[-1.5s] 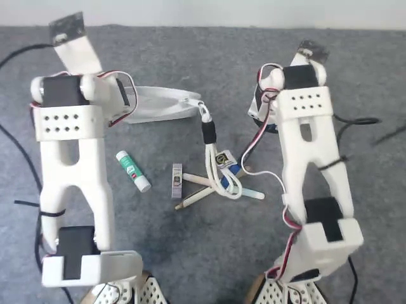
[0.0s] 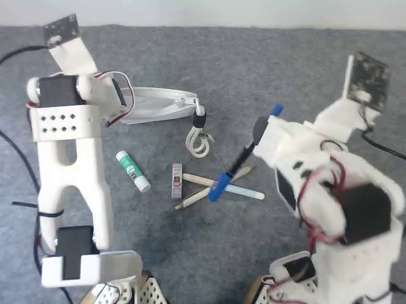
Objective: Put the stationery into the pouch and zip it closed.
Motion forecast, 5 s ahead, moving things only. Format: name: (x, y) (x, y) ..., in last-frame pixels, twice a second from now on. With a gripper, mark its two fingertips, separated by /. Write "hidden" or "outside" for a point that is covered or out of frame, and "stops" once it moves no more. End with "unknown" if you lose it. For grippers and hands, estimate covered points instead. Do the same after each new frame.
translucent white zipper pouch: (148, 105) (149, 105) (149, 105) (150, 105) (150, 105) (150, 105) (150, 105) (150, 105) (150, 105) (140, 105) (123, 105)
blue and black marker: (246, 153) (231, 129) (215, 105) (202, 84) (196, 76) (194, 72) (192, 73) (182, 83) (166, 99) hidden hidden
left gripper: (111, 108)/(114, 102) (112, 108)/(114, 102) (112, 108)/(115, 102) (113, 108)/(115, 101) (113, 108)/(115, 101) (113, 108)/(115, 101) (113, 108)/(115, 101) (113, 108)/(115, 101) (113, 108)/(115, 101) (104, 109)/(106, 102) (88, 111)/(90, 104)
right gripper: (261, 118)/(271, 124) (248, 95)/(259, 101) (234, 72)/(246, 78) (221, 53)/(235, 58) (215, 46)/(229, 52) (210, 44)/(224, 49) (205, 47)/(219, 50) (189, 63)/(203, 64) (167, 88)/(180, 85) (162, 105)/(175, 99) (168, 116)/(182, 109)

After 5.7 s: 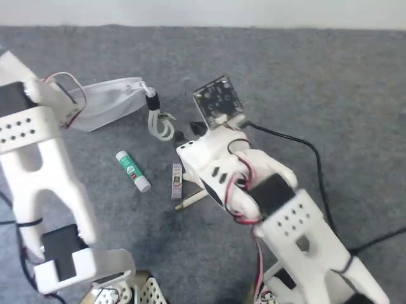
translucent white zipper pouch: (100, 105) (95, 106) (90, 106) stops
lilac pencil lead case: (177, 181) (177, 181) (177, 181) (177, 181) (178, 181) (179, 183) (180, 183) (181, 182) (183, 180) (190, 182) (194, 181)
left gripper: (66, 114)/(67, 107) (61, 116)/(62, 109) (55, 117)/(57, 110) stops
right gripper: (177, 132)/(192, 123) (175, 147)/(191, 140) (172, 162)/(191, 157) (171, 170)/(189, 165) (171, 172)/(188, 169) (173, 173)/(187, 171) (174, 172)/(185, 171) (175, 171)/(186, 170) (177, 168)/(189, 167) (183, 169)/(195, 168) (187, 166)/(200, 164)

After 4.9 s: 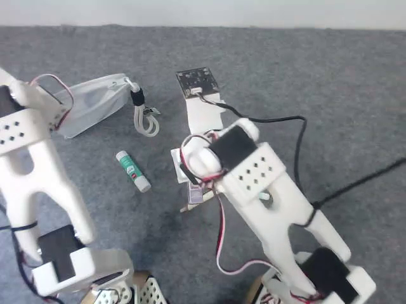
translucent white zipper pouch: (88, 106) (88, 106) (88, 106) (88, 106) (88, 106) (95, 105) (116, 100) (122, 102) (124, 102) (131, 101) (131, 103)
lilac pencil lead case: (195, 182) (191, 177) (181, 160) (179, 148) (168, 125) (161, 105) (179, 105) (169, 102) (149, 94) (141, 88) (136, 91)
left gripper: (53, 118)/(55, 111) (53, 118)/(55, 111) (53, 118)/(55, 111) (53, 118)/(55, 111) (53, 118)/(55, 111) (62, 115)/(63, 108) (82, 110)/(83, 103) (86, 110)/(87, 103) (88, 109)/(89, 102) (95, 108)/(97, 101) (95, 109)/(96, 102)
right gripper: (188, 168)/(200, 166) (183, 161)/(197, 158) (173, 143)/(189, 137) (171, 128)/(190, 124) (163, 105)/(184, 101) (158, 86)/(179, 81) (175, 89)/(195, 82) (165, 89)/(184, 81) (144, 81)/(160, 74) (132, 76)/(147, 69) (126, 81)/(140, 74)

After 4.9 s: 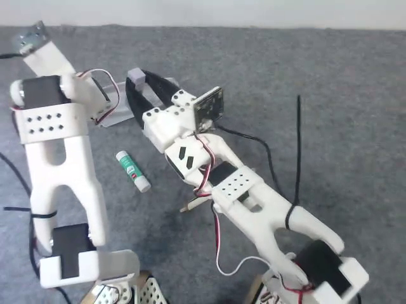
translucent white zipper pouch: (132, 102) (129, 105) (129, 106) (126, 106) (118, 106) (104, 107) (88, 110) (73, 112) (69, 112) stops
lilac pencil lead case: (138, 88) (131, 101) hidden hidden hidden hidden hidden hidden hidden hidden hidden
left gripper: (96, 109)/(97, 102) (91, 110)/(93, 103) (91, 110)/(93, 103) (88, 111)/(89, 104) (82, 111)/(83, 104) (69, 113)/(71, 107) (53, 118)/(54, 111) (38, 122)/(40, 116) (35, 123)/(36, 117) stops
right gripper: (128, 77)/(143, 71) (120, 97)/(131, 88) (123, 106)/(138, 89) (134, 114)/(149, 97) (146, 127)/(164, 112) (149, 153)/(164, 138) (146, 174)/(160, 157) (141, 191)/(155, 170) (131, 192)/(146, 169) (131, 187)/(145, 169) (131, 184)/(142, 174)

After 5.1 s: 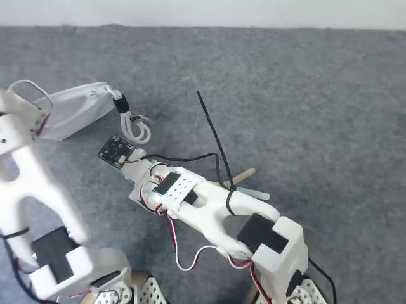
translucent white zipper pouch: (69, 112) (69, 112) (69, 112) (69, 112) (69, 112) (69, 112) (69, 112) (69, 112) (69, 112) (76, 111) (93, 111)
green and white glue stick: (134, 178) (150, 181) (180, 157) (202, 149) hidden hidden hidden (209, 161) (209, 161) (210, 157) (211, 152)
beige pen: (218, 190) (218, 190) (218, 190) (218, 190) (218, 190) (218, 190) (218, 190) (217, 193) (217, 201) stops
left gripper: (35, 123)/(36, 117) (35, 123)/(36, 117) (35, 123)/(36, 117) (35, 123)/(36, 117) (35, 123)/(36, 117) (35, 123)/(36, 117) (35, 123)/(36, 117) (35, 123)/(36, 117) (35, 123)/(36, 117) (42, 121)/(43, 114) (58, 120)/(59, 113)
right gripper: (131, 183)/(141, 175) (145, 184)/(156, 176) (175, 161)/(187, 153) (193, 149)/(209, 137) (192, 148)/(209, 137) (194, 151)/(209, 140) (195, 153)/(209, 143) (196, 154)/(209, 145) (197, 154)/(209, 146) (198, 150)/(209, 143) (199, 145)/(210, 137)

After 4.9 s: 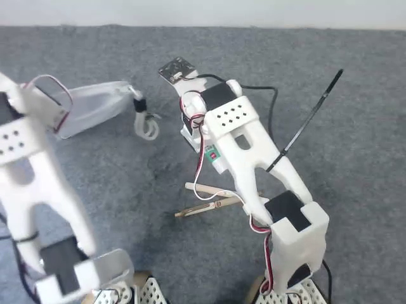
translucent white zipper pouch: (85, 109) (109, 117) (111, 117) stops
green and white glue stick: (211, 152) (216, 148) (227, 146) (227, 154) (213, 159) (200, 163) (190, 151) (187, 138) (180, 117) (159, 108) (137, 101)
left gripper: (51, 118)/(52, 111) (73, 122)/(74, 115) (75, 122)/(77, 115) stops
right gripper: (199, 145)/(210, 137) (204, 141)/(215, 134) (215, 138)/(227, 131) (214, 144)/(228, 138) (201, 147)/(218, 141) (188, 149)/(207, 145) (180, 137)/(201, 133) (176, 128)/(197, 121) (172, 108)/(198, 101) (147, 100)/(172, 92) (123, 94)/(146, 84)

